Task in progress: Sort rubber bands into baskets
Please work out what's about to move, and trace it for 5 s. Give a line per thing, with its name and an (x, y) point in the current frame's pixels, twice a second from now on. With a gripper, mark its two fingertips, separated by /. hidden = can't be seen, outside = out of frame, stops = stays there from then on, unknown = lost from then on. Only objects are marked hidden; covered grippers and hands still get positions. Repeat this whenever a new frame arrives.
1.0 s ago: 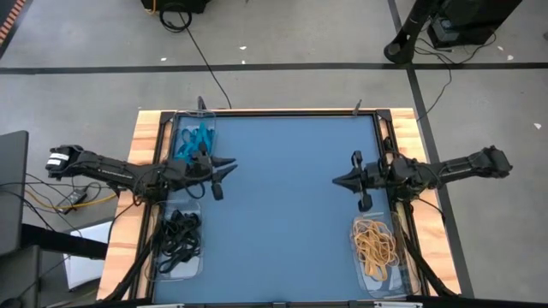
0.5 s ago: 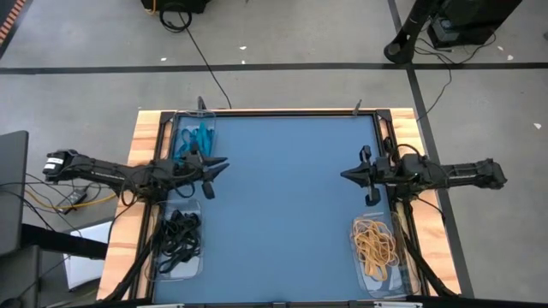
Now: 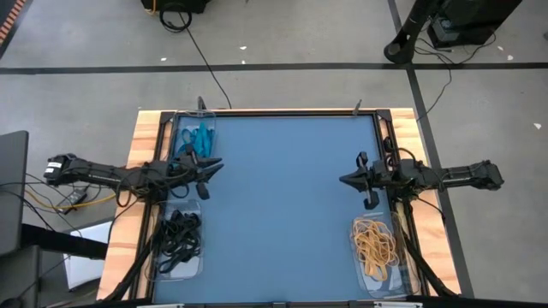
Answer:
robot's left gripper: (222, 161)/(224, 165) (221, 162)/(223, 167) (220, 165)/(221, 169) (215, 163)/(216, 168) stops

